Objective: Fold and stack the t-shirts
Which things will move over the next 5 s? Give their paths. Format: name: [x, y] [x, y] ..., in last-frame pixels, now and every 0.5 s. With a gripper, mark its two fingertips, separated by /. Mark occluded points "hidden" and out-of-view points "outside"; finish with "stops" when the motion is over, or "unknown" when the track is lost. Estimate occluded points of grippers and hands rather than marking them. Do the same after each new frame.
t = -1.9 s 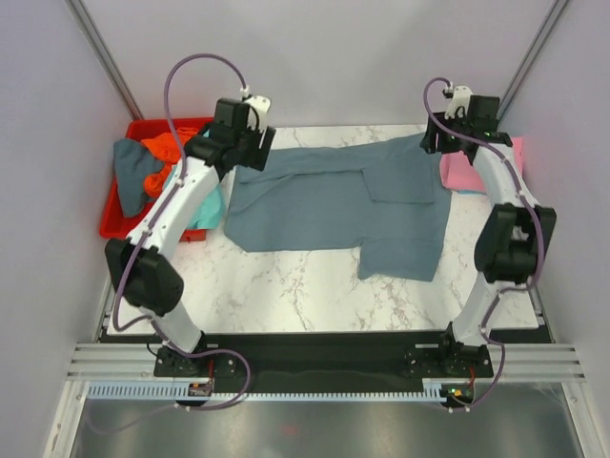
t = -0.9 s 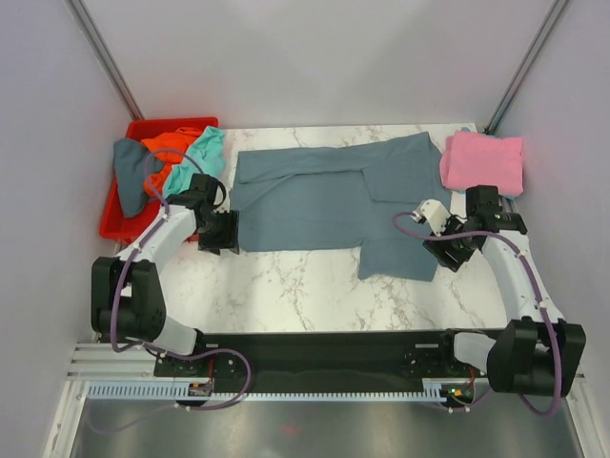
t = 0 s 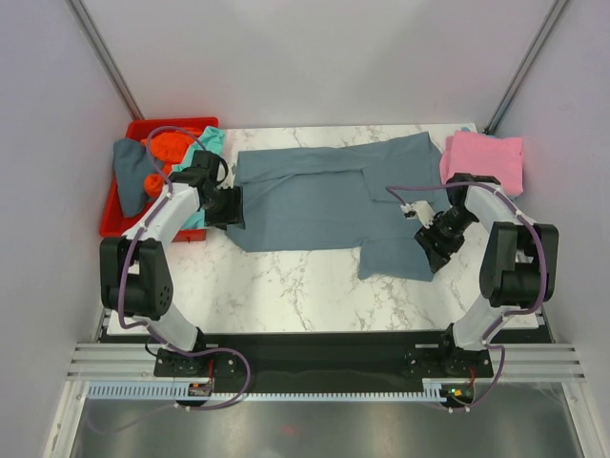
robot's left gripper: [227, 228]/[244, 227] [228, 218]/[245, 216] [225, 214]/[243, 213] [224, 213]/[241, 212] [224, 212]/[242, 211] [223, 220]/[241, 220] stops
robot's right gripper: [431, 271]/[439, 261] [430, 274]/[434, 263] [428, 286]/[429, 274] [427, 276]/[427, 276] [424, 207]/[424, 207] [431, 215]/[438, 206] [438, 235]/[443, 234] [434, 230]/[439, 229] [434, 226]/[438, 226] [435, 230]/[437, 230] [434, 232]/[436, 232]

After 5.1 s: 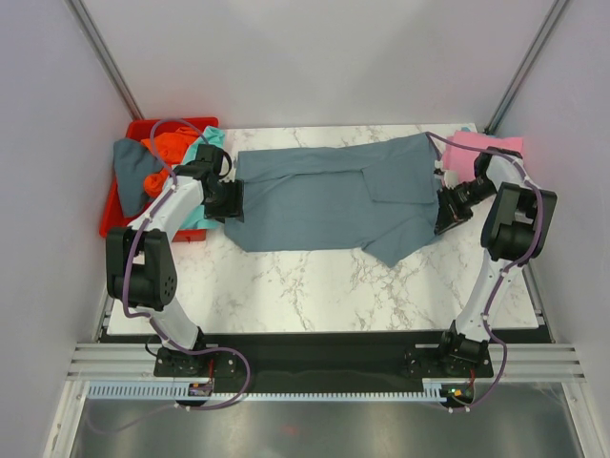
robot's left gripper: [225, 221]/[243, 220] [225, 220]/[243, 220] [225, 220]/[243, 220] [225, 220]/[243, 220] [225, 220]/[243, 219] [212, 238]/[229, 236] [213, 246]/[228, 241] [229, 242]/[243, 238] [237, 211]/[250, 209] [226, 193]/[242, 194] [206, 194]/[223, 193]
robot's right gripper: [434, 232]/[436, 232] [434, 227]/[436, 227] [434, 228]/[436, 228] [433, 231]/[435, 231] [436, 219]/[436, 219] [433, 205]/[433, 205] [430, 205]/[430, 205] stops

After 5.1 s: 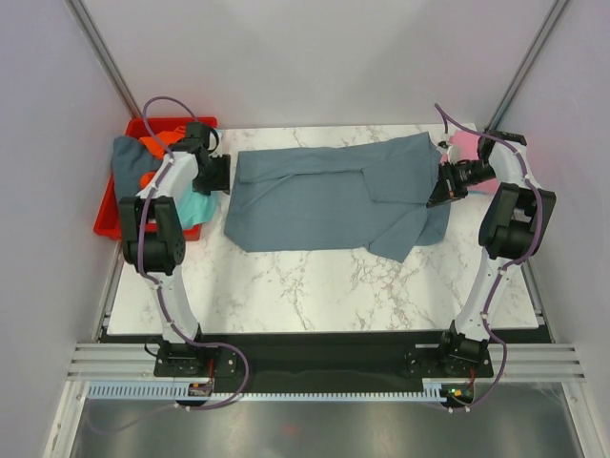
robot's left gripper: [212, 192]/[230, 192] [225, 240]/[244, 240] [228, 246]/[246, 246] [235, 237]/[242, 236] [243, 231]/[243, 231] [259, 203]/[276, 206] [261, 208]/[271, 210] [279, 199]/[290, 204] [282, 201]/[293, 207] [286, 204]/[287, 205] [276, 194]/[276, 194]

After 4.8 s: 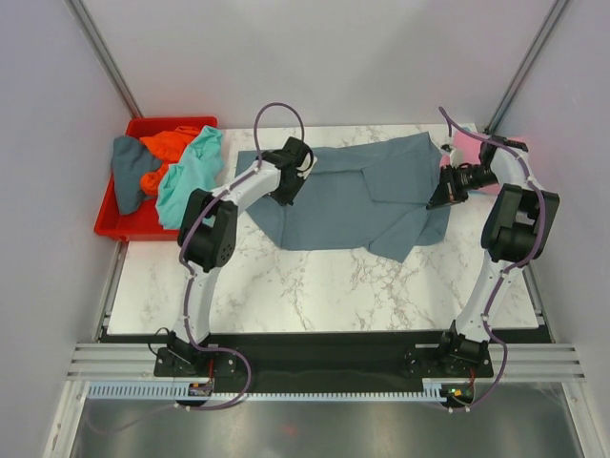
robot's left gripper: [283, 204]/[283, 204] [268, 193]/[268, 193] [240, 201]/[240, 201] [228, 217]/[228, 217] [230, 237]/[230, 237] [233, 236]/[233, 236] [235, 236]/[235, 236] [220, 245]/[235, 252] [222, 243]/[229, 248] [220, 253]/[227, 260] [227, 256]/[233, 264]
robot's right gripper: [427, 207]/[427, 207] [433, 202]/[433, 202] [440, 194]/[440, 194] [438, 204]/[438, 204] [439, 205]/[439, 205] [440, 197]/[440, 197] [441, 182]/[441, 182] stops

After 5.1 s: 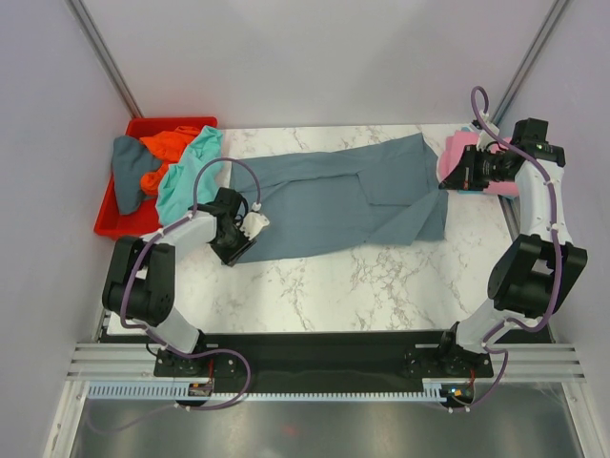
large slate-blue t-shirt: [335, 198] [336, 195] [338, 192] [341, 187] [342, 184] stops
robot's left gripper: [227, 257]/[233, 264] [230, 262]/[230, 262] [234, 223]/[234, 223] [237, 209]/[237, 209] [237, 189]/[237, 189] stops
robot's right gripper: [440, 185]/[440, 185] [442, 181]/[442, 181] [448, 166]/[448, 166] [446, 152]/[446, 152] [432, 140]/[432, 140] [435, 127]/[435, 127] [431, 135]/[431, 135] [403, 175]/[409, 175] [396, 191]/[402, 191] [389, 187]/[394, 187] [392, 189]/[397, 189]

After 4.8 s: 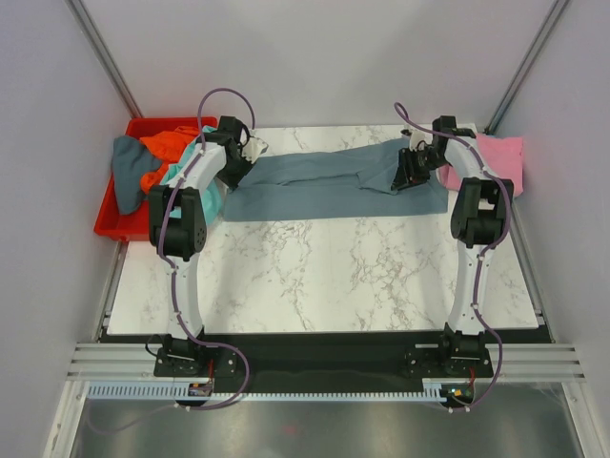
robot's left gripper: [234, 188]/[234, 188] [234, 188]/[234, 188] [234, 189]/[234, 189] [234, 189]/[234, 189] [234, 182]/[234, 182] [235, 184]/[235, 184] [232, 180]/[232, 180] [231, 180]/[231, 180] [221, 173]/[235, 182] [241, 162]/[261, 174] [257, 194]/[275, 202]
robot's right gripper: [391, 189]/[397, 189] [393, 190]/[398, 190] [395, 192]/[396, 192] [393, 180]/[393, 180] [379, 166]/[379, 166] [379, 156]/[379, 156] [378, 151]/[378, 151] [374, 144]/[374, 144] [363, 147]/[376, 144] [392, 140]/[410, 140] [388, 166]/[405, 170]

